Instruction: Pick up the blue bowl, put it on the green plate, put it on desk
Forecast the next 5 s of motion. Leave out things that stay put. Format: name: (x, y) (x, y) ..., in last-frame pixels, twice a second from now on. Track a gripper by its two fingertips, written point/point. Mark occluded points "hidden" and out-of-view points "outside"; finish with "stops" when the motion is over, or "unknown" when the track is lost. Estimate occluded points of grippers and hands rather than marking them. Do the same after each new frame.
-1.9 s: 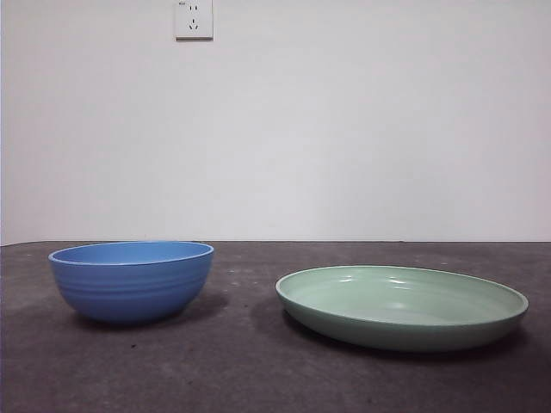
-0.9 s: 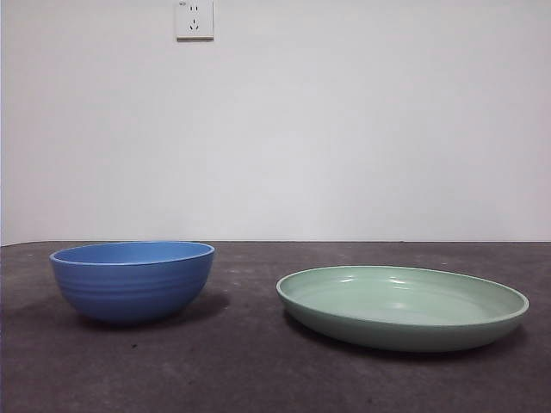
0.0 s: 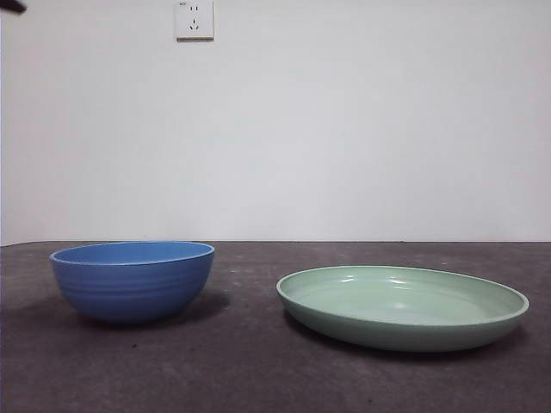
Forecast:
blue bowl: (131, 281) (131, 281) (131, 281) (131, 281) (131, 281) (131, 281) (128, 275) (125, 250) (205, 162) (339, 215) (397, 273)
left black gripper: (25, 10)/(0, 69) (11, 40)/(0, 95) outside (89, 141)/(5, 188) (107, 226)/(27, 270) (96, 253)/(48, 278) (82, 272)/(62, 281) (71, 262)/(64, 265) (151, 164)/(145, 167) (281, 211)/(275, 213) (331, 263)/(325, 265)

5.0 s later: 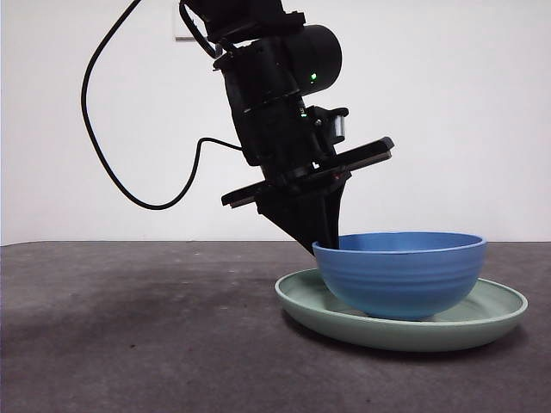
left black gripper: (333, 265)/(326, 267) (345, 264)/(326, 269) (359, 179)/(287, 201) outside outside outside outside outside outside outside outside
right black gripper: outside outside outside outside outside outside outside outside (497, 164)/(549, 186) (486, 256)/(547, 276) (474, 289)/(524, 310)

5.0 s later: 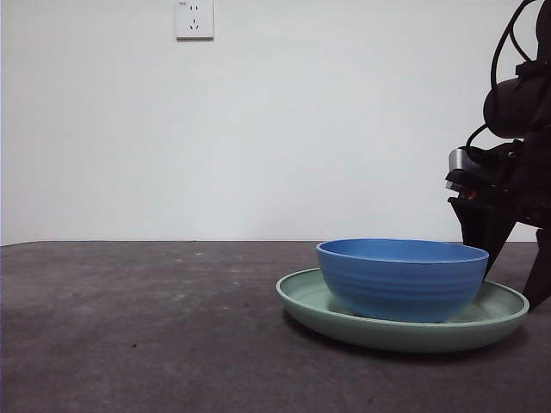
blue bowl: (402, 281) (402, 281) (377, 252) (296, 230) (265, 277) stops
green plate: (402, 308) (402, 308) (378, 279) (294, 258) (262, 306) stops
right black gripper: (474, 289)/(525, 310) (480, 298)/(499, 306) (459, 267)/(466, 270) (384, 246)/(391, 249) (352, 279)/(370, 285) (336, 219)/(395, 242) (426, 26)/(491, 56) outside outside outside outside

